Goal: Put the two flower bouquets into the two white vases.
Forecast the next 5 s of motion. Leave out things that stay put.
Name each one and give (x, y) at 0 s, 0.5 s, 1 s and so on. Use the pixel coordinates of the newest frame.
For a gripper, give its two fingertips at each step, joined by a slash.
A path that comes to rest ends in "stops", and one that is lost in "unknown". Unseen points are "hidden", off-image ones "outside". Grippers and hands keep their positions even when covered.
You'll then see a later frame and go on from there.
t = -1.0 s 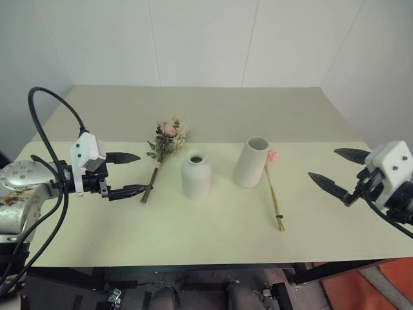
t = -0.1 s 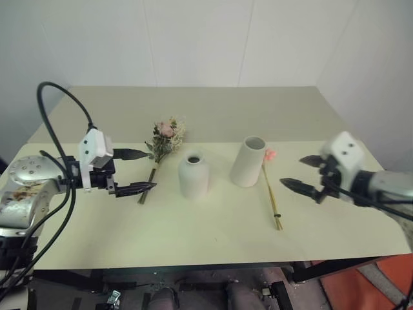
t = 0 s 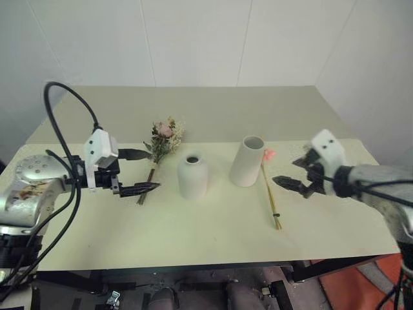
yellow wheat bouquet with pink flowers: (268, 173) (268, 173) (274, 172) (299, 105) (321, 31) (289, 57) (259, 99) (262, 100) (266, 99) stops
dried bouquet with pink rose: (163, 147) (163, 147) (163, 147) (163, 147) (163, 147) (163, 147) (163, 147) (164, 147) (169, 146) (164, 101) (161, 32)
left gripper: (153, 155)/(161, 185) (157, 160)/(166, 190) (157, 166)/(165, 194) (155, 162)/(162, 192) (152, 159)/(160, 189) (150, 160)/(158, 189) (147, 155)/(159, 178) (144, 155)/(160, 164) (154, 158)/(166, 166) (160, 119)/(164, 122) (169, 60)/(172, 61)
right gripper: (292, 163)/(272, 179) (276, 170)/(259, 183) (274, 169)/(268, 174) (297, 109)/(292, 111) (317, 37)/(310, 34) (280, 85)/(271, 85) (278, 110)/(254, 121) (298, 126)/(274, 151) (296, 131)/(273, 157) (301, 140)/(278, 165) (303, 148)/(281, 175)

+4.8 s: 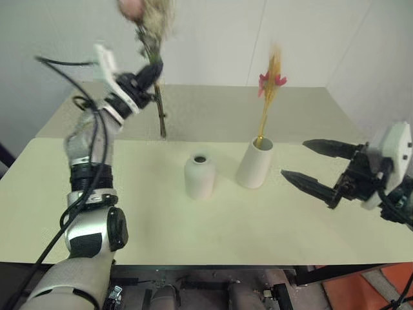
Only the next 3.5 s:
dried bouquet with pink rose: (152, 32) (175, 32) (191, 43) (205, 67) (184, 98) (179, 106) stops
left gripper: (158, 60)/(162, 62) (184, 59)/(188, 61) (201, 75)/(205, 77) (208, 105)/(212, 107) (186, 131)/(200, 148) (155, 135)/(169, 159) (124, 134)/(135, 161) (112, 133)/(123, 161)
right gripper: (302, 143)/(281, 171) (305, 154)/(282, 181) (310, 158)/(286, 184) (313, 158)/(287, 184) (311, 160)/(286, 185) (319, 162)/(295, 188) (328, 164)/(307, 191) (332, 166)/(312, 192)

